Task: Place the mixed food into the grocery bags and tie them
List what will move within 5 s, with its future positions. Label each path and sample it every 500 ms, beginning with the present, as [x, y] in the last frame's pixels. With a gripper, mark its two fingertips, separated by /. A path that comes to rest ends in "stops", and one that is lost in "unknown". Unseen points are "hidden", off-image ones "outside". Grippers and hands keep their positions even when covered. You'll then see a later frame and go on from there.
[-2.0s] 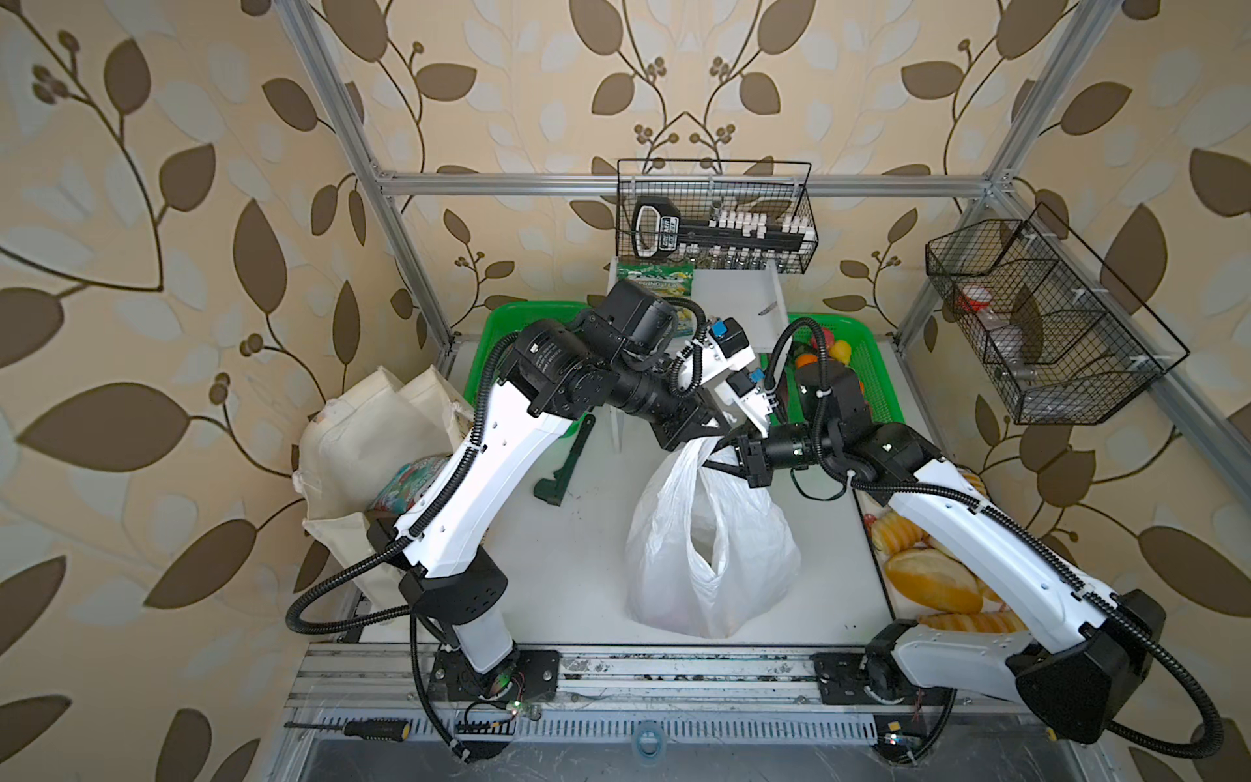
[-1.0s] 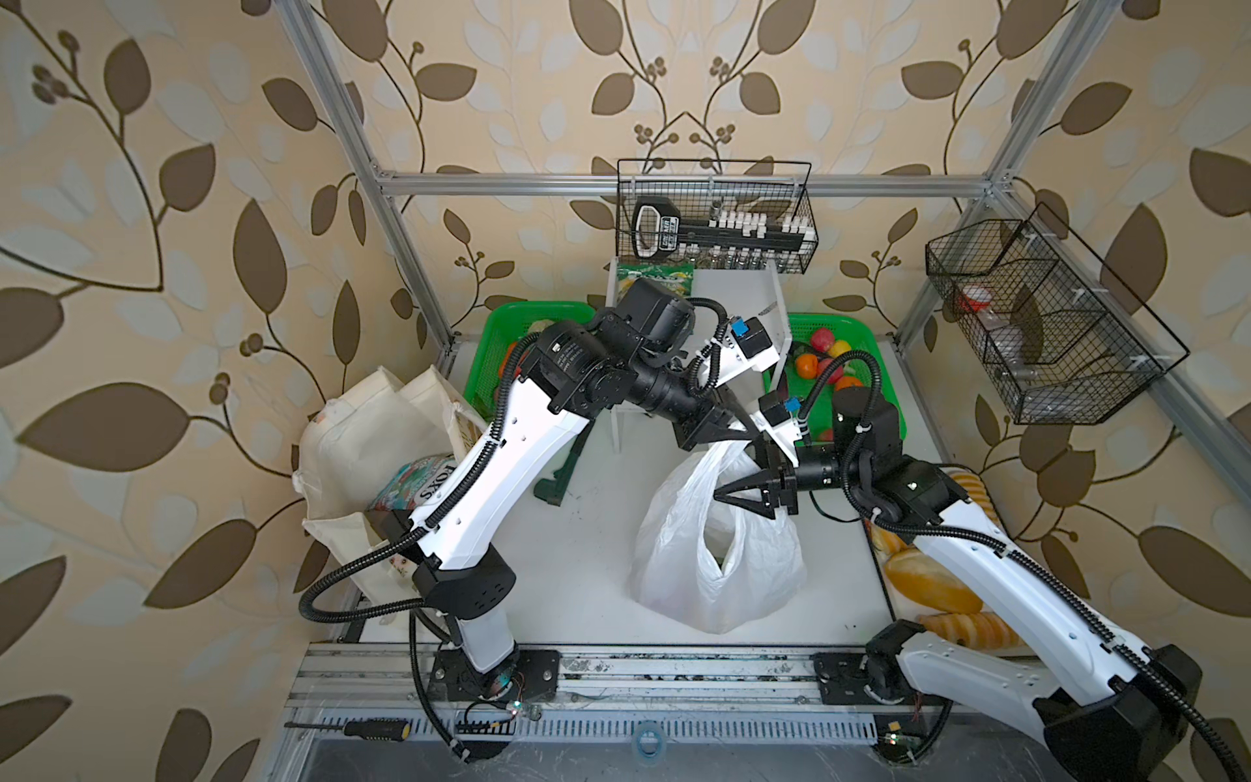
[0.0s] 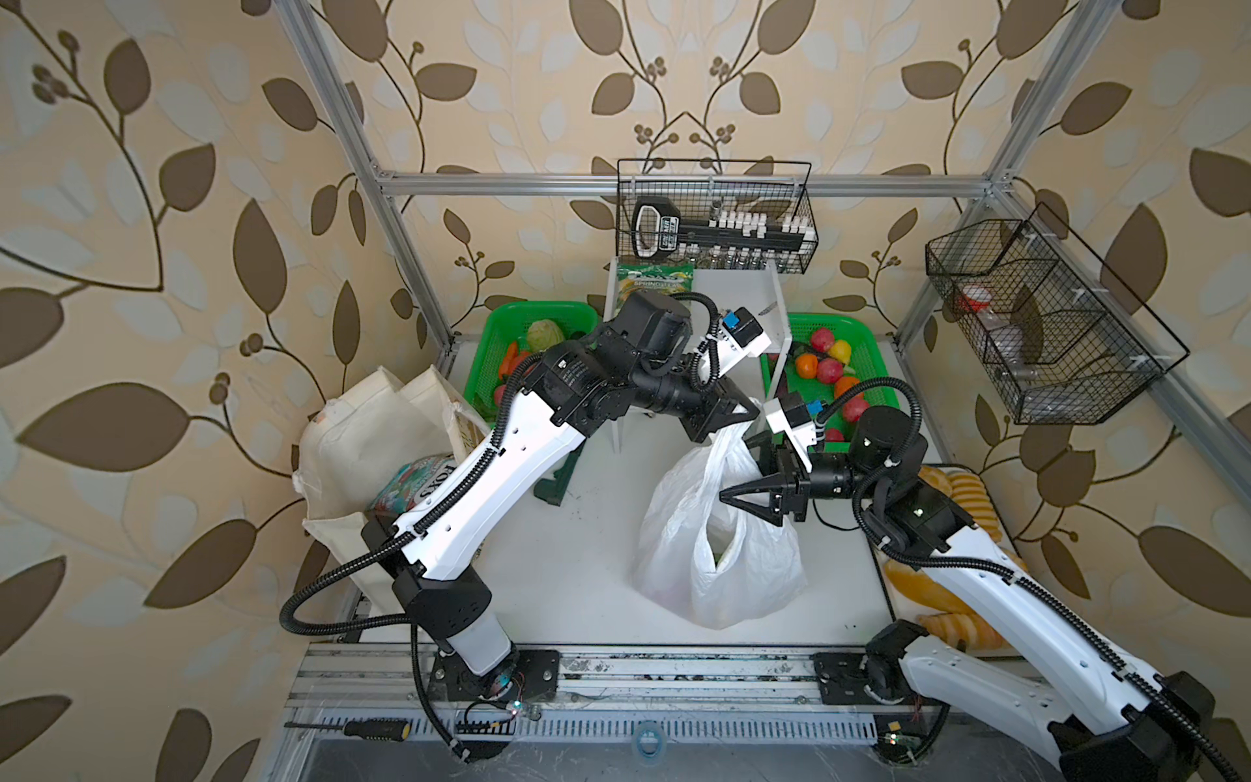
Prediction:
robot's left gripper: [757, 414]/[757, 415] [763, 415]/[763, 416] [765, 419]/[765, 420] [735, 403]/[761, 435] [678, 377]/[714, 391] [692, 415]/[692, 415] [682, 426]/[682, 426] [716, 485]/[716, 485] [709, 481]/[720, 484] [677, 423]/[707, 422] [700, 431]/[701, 431]
robot's right gripper: [721, 494]/[716, 459] [710, 467]/[712, 439] [709, 456]/[710, 447] [709, 454]/[709, 453] [709, 455]/[709, 454] [716, 449]/[717, 448] [724, 444]/[725, 443] [727, 441]/[728, 441] [728, 449]/[728, 449] stops

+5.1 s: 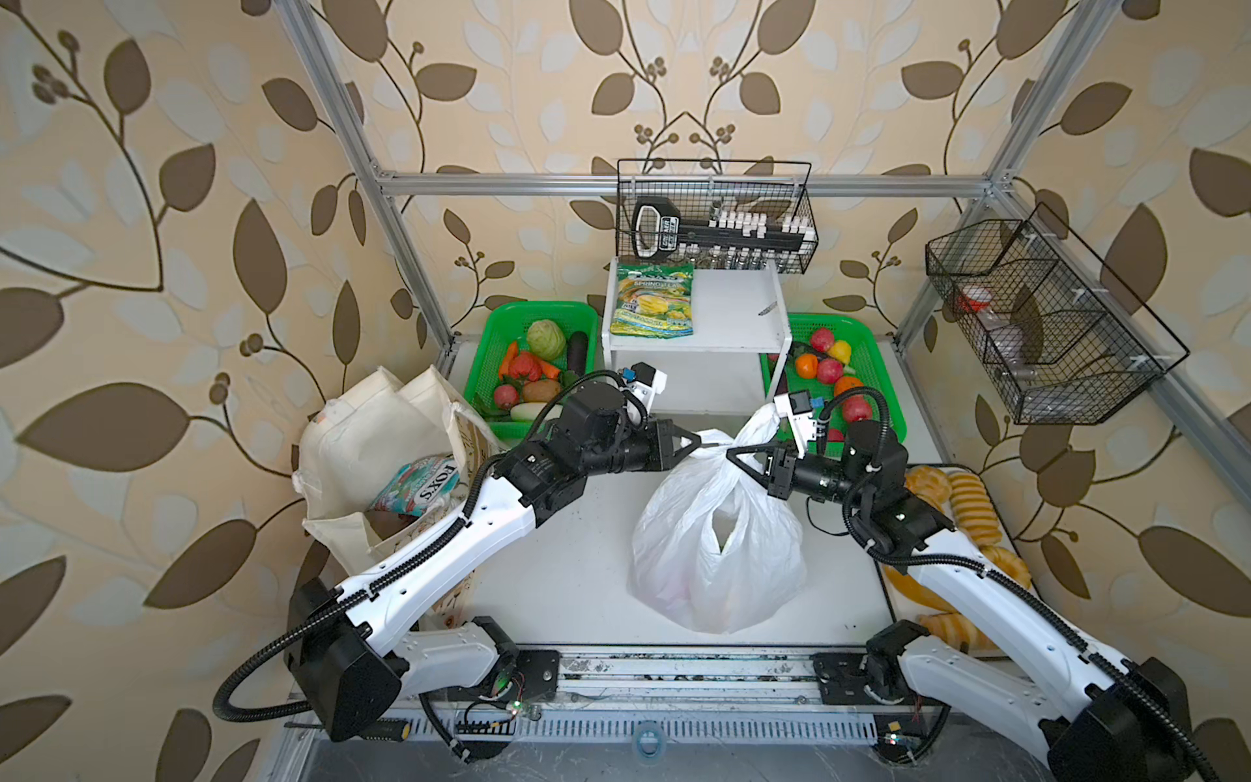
robot's left gripper: [700, 442]/[701, 442] [719, 478]/[720, 478] [723, 484]/[723, 484] [728, 493]/[728, 493] [727, 502]/[727, 502] [730, 508]/[731, 508] [731, 511]/[732, 511] [709, 496]/[733, 508] [698, 462]/[734, 497] [718, 484]/[744, 520] [716, 492]/[735, 519]
robot's right gripper: [729, 453]/[730, 451] [731, 451]/[734, 451] [733, 460]/[739, 461] [734, 466]/[739, 468] [733, 466]/[738, 468] [727, 481]/[736, 482] [729, 480]/[731, 479] stops

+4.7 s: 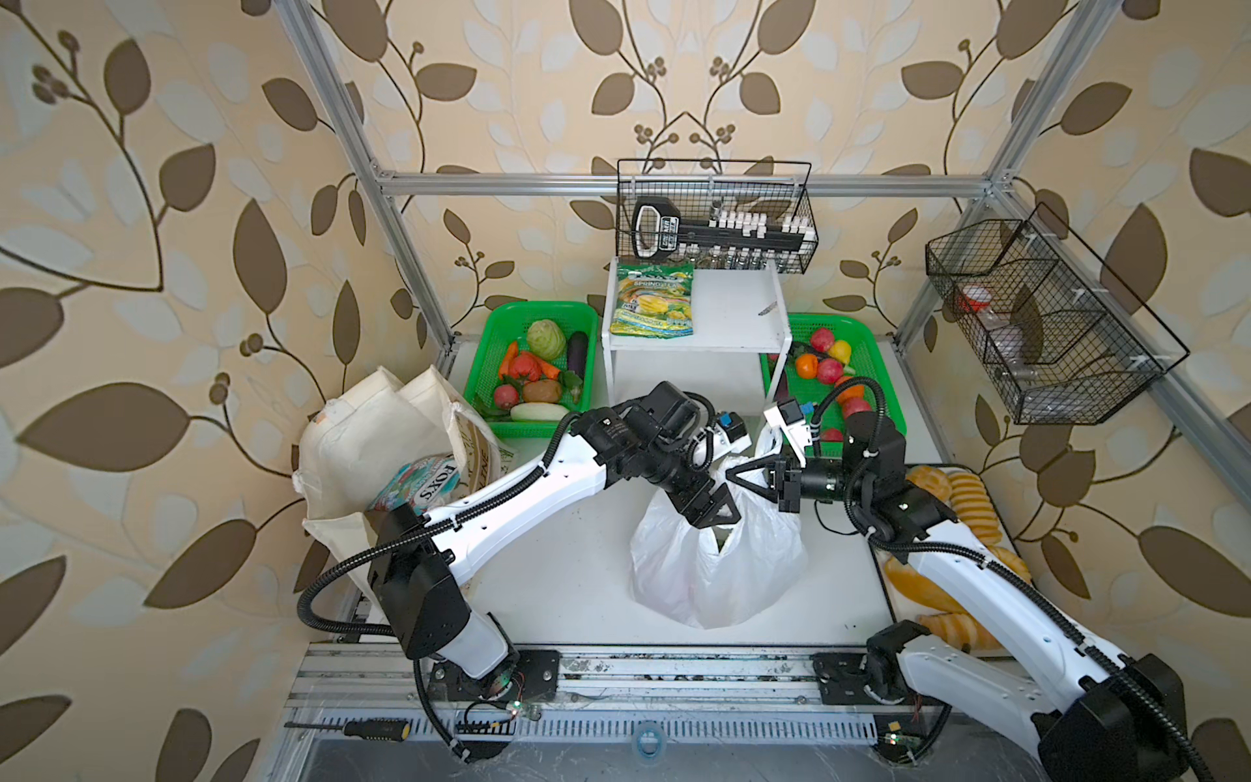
white plastic bag: [719, 540] [719, 540] [719, 538] [721, 531] [717, 522] [716, 519] [717, 515] [720, 509] [723, 505] [720, 518] [721, 547]
robot's left gripper: [715, 489]/[738, 521] [716, 493]/[734, 517] [724, 495]/[732, 505] [724, 490]/[725, 490] [722, 473]/[722, 473] [711, 459]/[714, 461] [715, 456]/[715, 457] [714, 458]/[715, 458] [713, 457]/[714, 457] [713, 457]/[713, 457] [731, 474]/[732, 475]
robot's right gripper: [727, 473]/[728, 472] [727, 472]/[728, 471] [727, 471]/[728, 470] [736, 482]/[740, 468] [742, 485]/[743, 483] [744, 494]/[744, 493] [735, 506]/[735, 505] [752, 512]/[754, 486] [770, 445]/[777, 435] [719, 493]/[721, 484] [705, 508]/[709, 498]

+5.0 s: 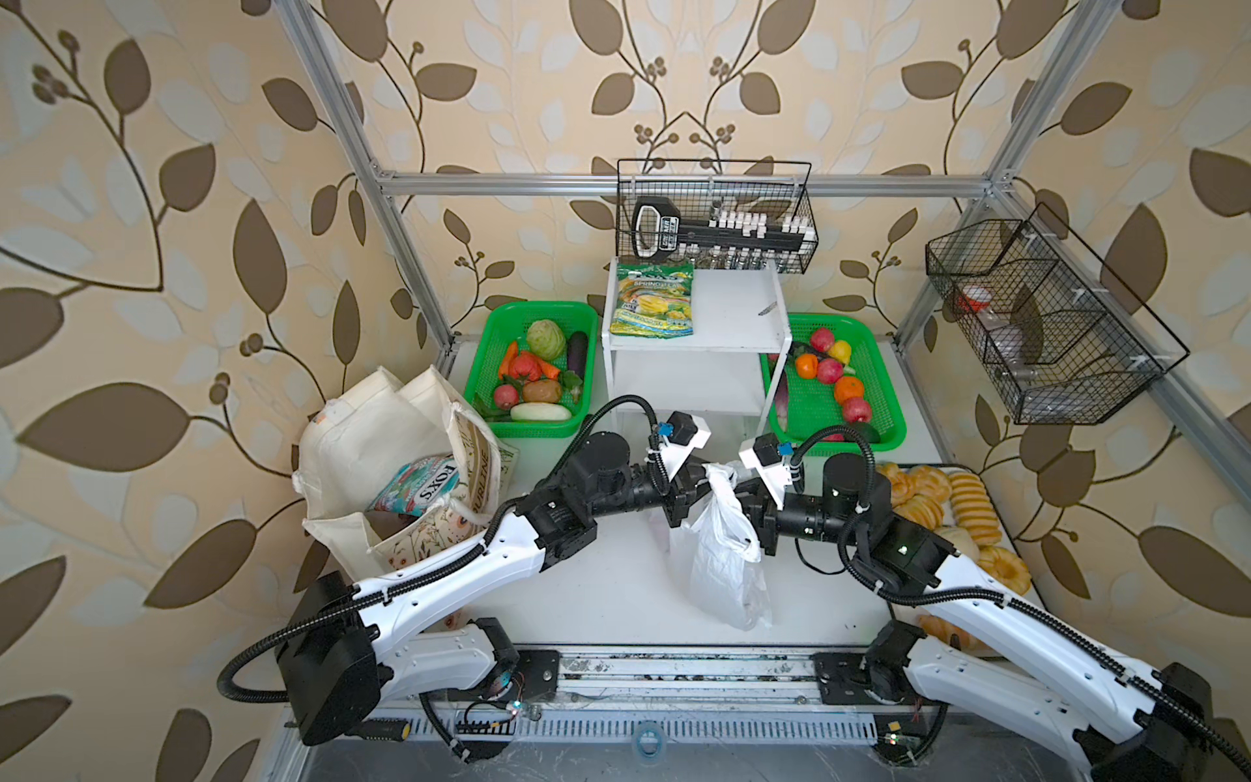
white plastic bag: [721, 547] [726, 551] [729, 552] [729, 553] [731, 556] [745, 561] [745, 558] [751, 549] [757, 535] stops
robot's left gripper: [731, 474]/[732, 475] [728, 482]/[728, 482] [729, 481]/[729, 482] [729, 483]/[730, 483] [730, 482]/[730, 483] [731, 480]/[732, 483] [730, 489]/[730, 489] [725, 477]/[729, 485] [719, 481]/[735, 521] [756, 501]/[770, 557] [717, 489]/[717, 490]
robot's right gripper: [705, 508]/[709, 498] [729, 523]/[735, 510] [755, 475]/[762, 466] [731, 489]/[735, 481] [725, 490]/[726, 487] [735, 490]/[735, 489] [740, 485]/[740, 484] [756, 476]/[757, 475] [768, 462]/[769, 461] stops

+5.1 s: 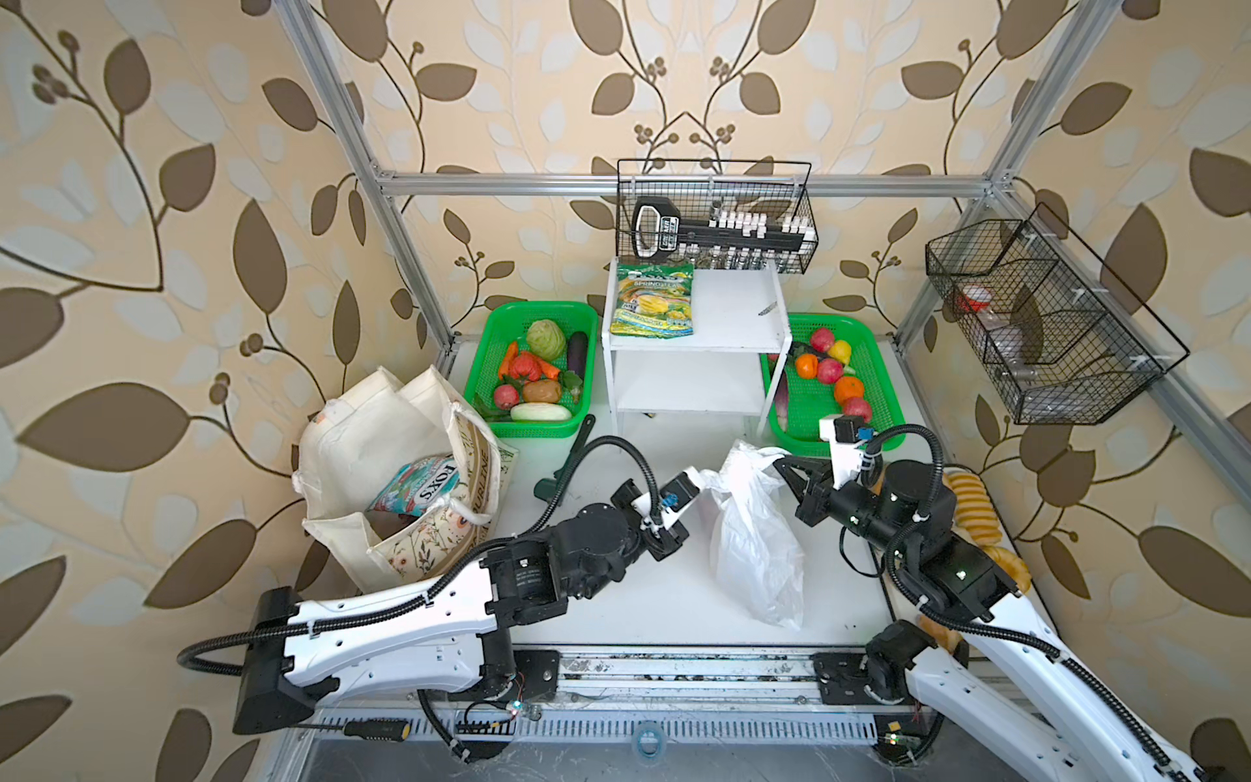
white plastic bag: [754, 534] [738, 530] [724, 532] [719, 536] [720, 538] [721, 540] stops
robot's left gripper: [691, 480]/[691, 480] [660, 486]/[660, 487] [614, 487]/[615, 487] [613, 501]/[614, 501] [633, 512]/[633, 512] [617, 497]/[656, 516] [606, 474]/[650, 476] [623, 502]/[664, 495] [638, 512]/[658, 505] [644, 494]/[644, 494] [619, 519]/[620, 518]
robot's right gripper: [776, 460]/[777, 459] [780, 455]/[781, 454] [806, 480]/[807, 480] [806, 475]/[809, 476] [811, 467]/[820, 479] [779, 466]/[787, 483] [782, 457]/[788, 475] [780, 455]/[785, 472] [777, 461]/[778, 465] [790, 460]/[790, 461] [804, 496]/[805, 497]

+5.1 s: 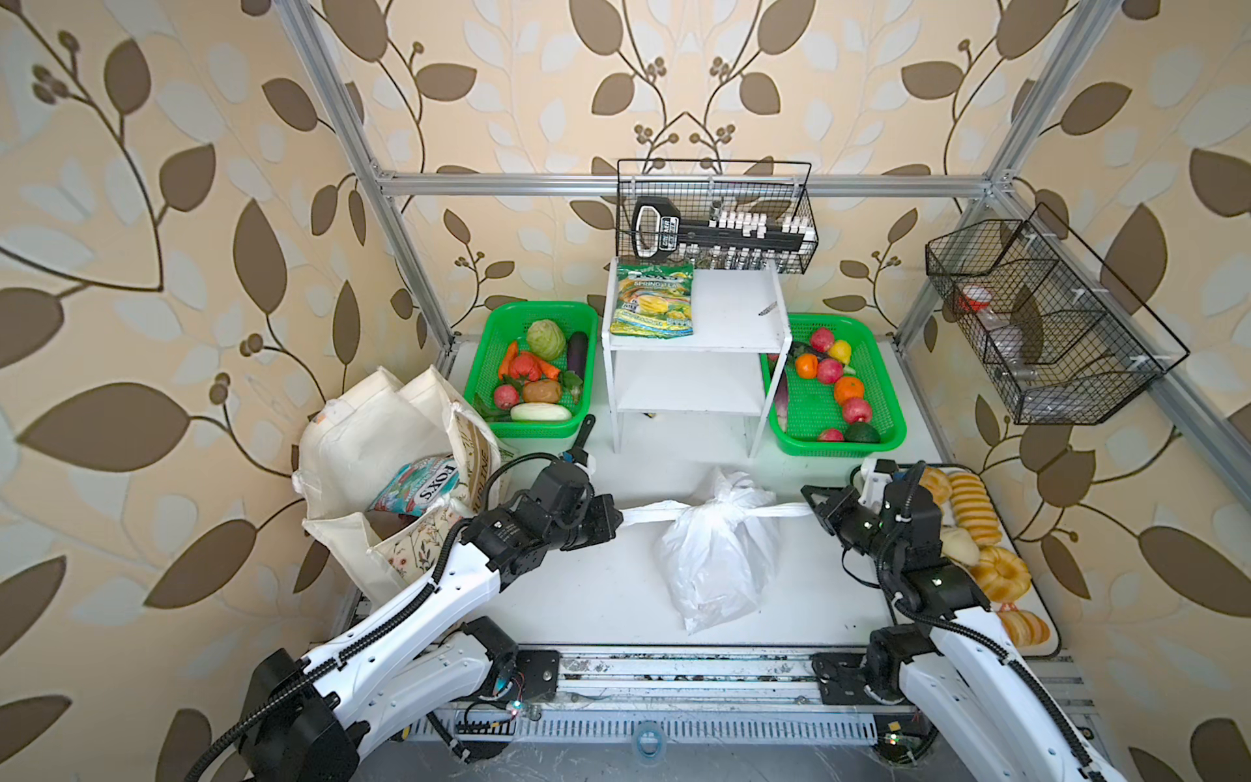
white plastic bag: [717, 549] [717, 549] [716, 548] [716, 549] [717, 553] [717, 556] [707, 542] [652, 469] [514, 368] [473, 401] [433, 434]
robot's left gripper: [617, 516]/[617, 516] [608, 522]/[609, 522] [581, 484]/[620, 479] [635, 459]/[675, 477] [678, 485]/[717, 523] [700, 511]/[732, 548] [713, 529]/[715, 531] [661, 455]/[662, 456] [484, 337]/[485, 337] [325, 374]/[326, 373] [374, 407]/[375, 407]
robot's right gripper: [807, 488]/[807, 489] [807, 502]/[807, 503] [824, 465]/[838, 485] [858, 456]/[878, 481] [845, 454]/[864, 477] [837, 453]/[856, 476] [834, 454]/[853, 477] [834, 452]/[852, 474] stops

